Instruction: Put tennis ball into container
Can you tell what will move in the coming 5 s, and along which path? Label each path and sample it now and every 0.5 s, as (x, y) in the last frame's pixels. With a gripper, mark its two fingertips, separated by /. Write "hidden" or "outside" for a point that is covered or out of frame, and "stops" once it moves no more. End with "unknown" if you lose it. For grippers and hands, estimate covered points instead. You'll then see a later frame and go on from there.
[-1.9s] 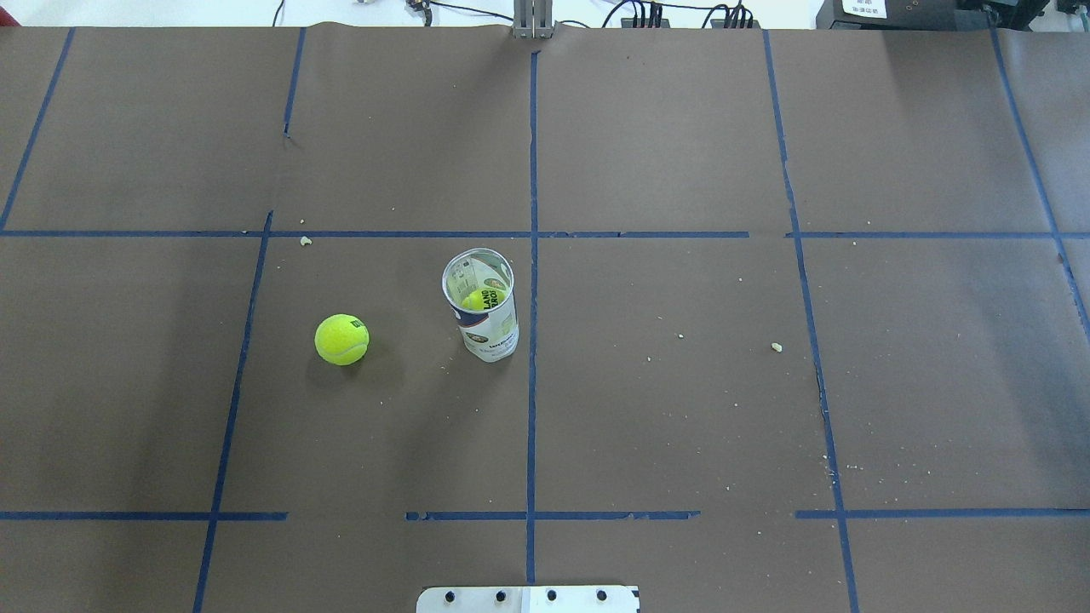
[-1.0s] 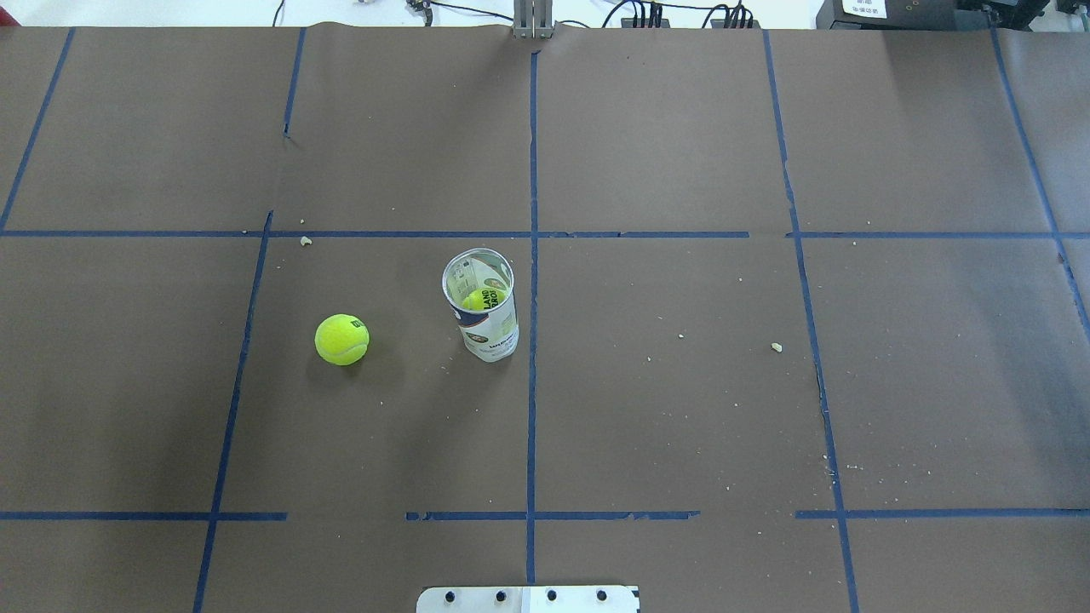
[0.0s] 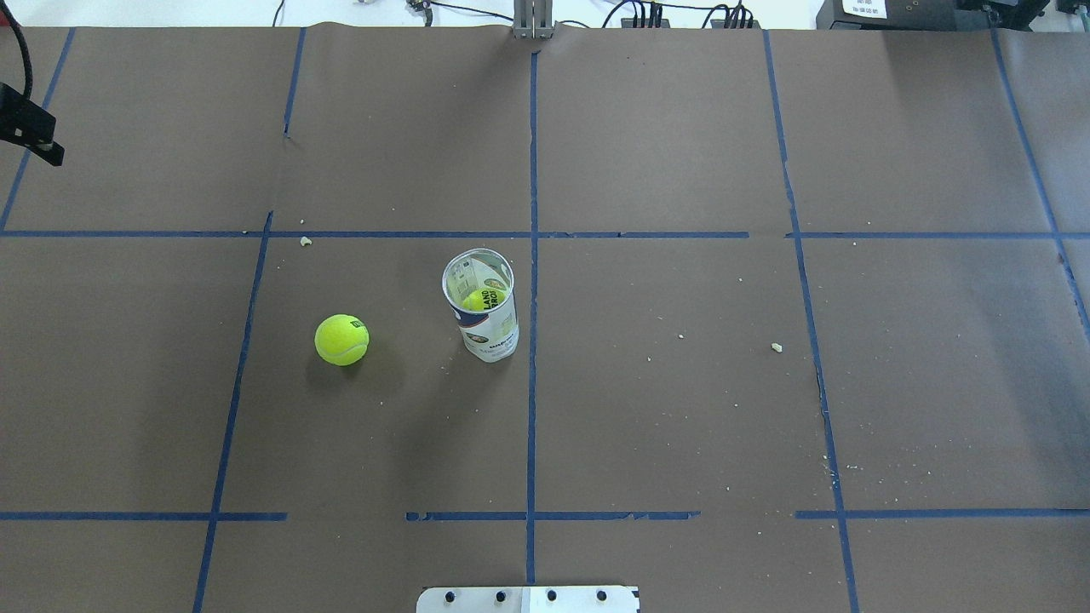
yellow tennis ball: (341, 339) (341, 339) (341, 339) (341, 339) (341, 339) (341, 339) (341, 339) (340, 338) (318, 312) (261, 239) (358, 241)
robot's left gripper: outside/(59, 159) (87, 202)/(165, 196) (205, 262)/(275, 254) (274, 295)/(339, 286) (293, 317)/(357, 309) (301, 332)/(364, 325) (308, 339)/(369, 332) (319, 340)/(367, 335) (278, 294)/(324, 289) (223, 236)/(283, 230) (339, 231)/(397, 220)

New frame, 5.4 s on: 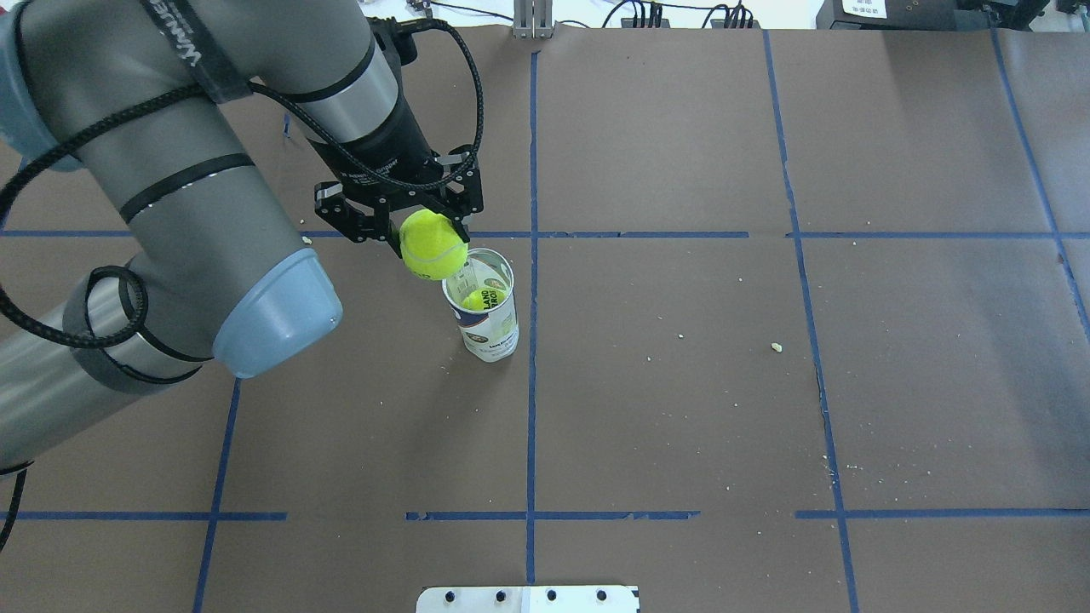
yellow tennis ball: (434, 243) (455, 255) (469, 264) (478, 285) stops
robot's left gripper: (412, 253)/(466, 240) (439, 269)/(492, 256) (430, 271)/(504, 252) (418, 268)/(499, 248) (297, 200)/(378, 180) (100, 144)/(181, 144) outside outside outside outside outside

